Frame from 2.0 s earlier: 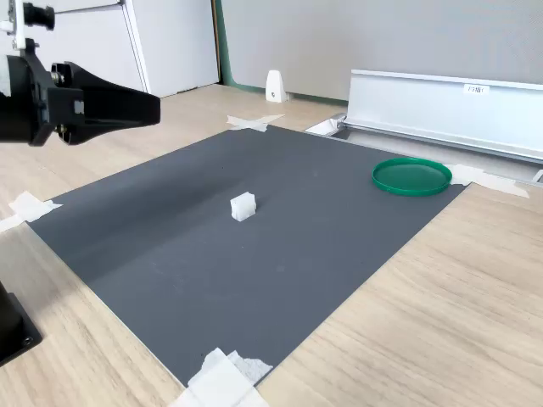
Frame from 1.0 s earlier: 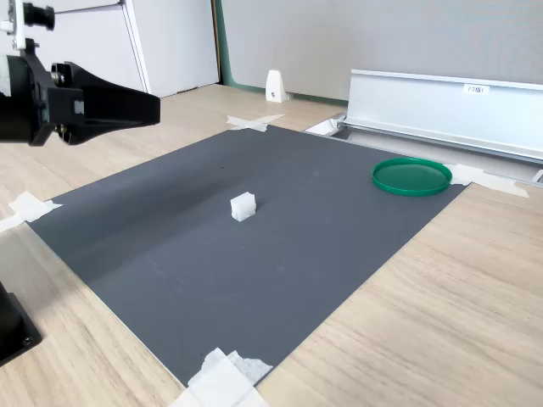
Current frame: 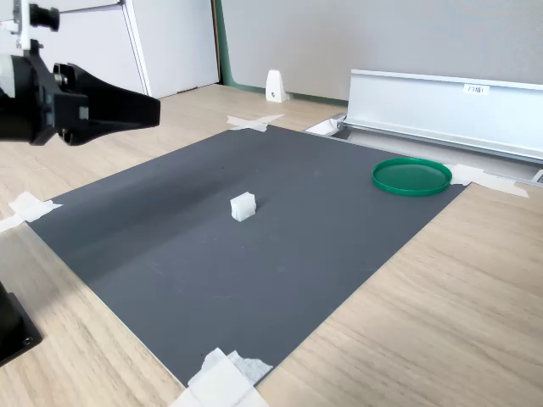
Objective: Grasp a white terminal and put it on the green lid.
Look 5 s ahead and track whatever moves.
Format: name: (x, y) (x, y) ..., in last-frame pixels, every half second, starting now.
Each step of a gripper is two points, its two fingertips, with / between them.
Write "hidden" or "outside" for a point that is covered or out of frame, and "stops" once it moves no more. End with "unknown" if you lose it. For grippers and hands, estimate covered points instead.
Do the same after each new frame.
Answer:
gripper: (152, 109)/(152, 109) (155, 58)/(155, 58) (146, 122)/(147, 122) (165, 132)/(220, 140) (216, 157)/(274, 169) (231, 177)/(290, 192) (238, 189)/(297, 206) (237, 191)/(296, 207) (225, 170)/(284, 187) (215, 166)/(272, 180) (212, 185)/(267, 203)

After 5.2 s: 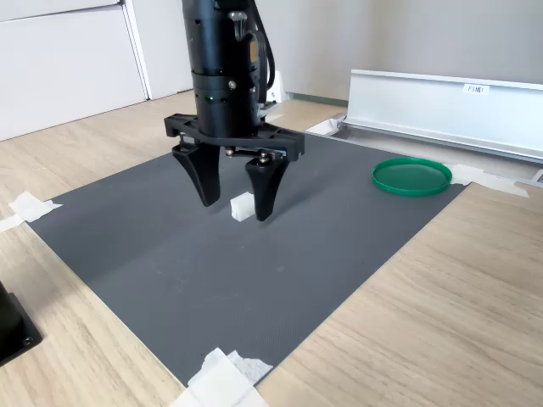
white terminal block: (243, 206) (243, 206) (243, 208) (271, 170) (366, 142) (411, 165) stops
gripper: (211, 196)/(266, 214) (221, 198)/(268, 213) (237, 207)/(251, 211) (275, 164)/(284, 166) (384, 139)/(393, 140) (407, 164)/(416, 165) (389, 162)/(434, 169) (386, 88)/(431, 91) outside (158, 14)/(158, 14) (154, 131)/(154, 131)

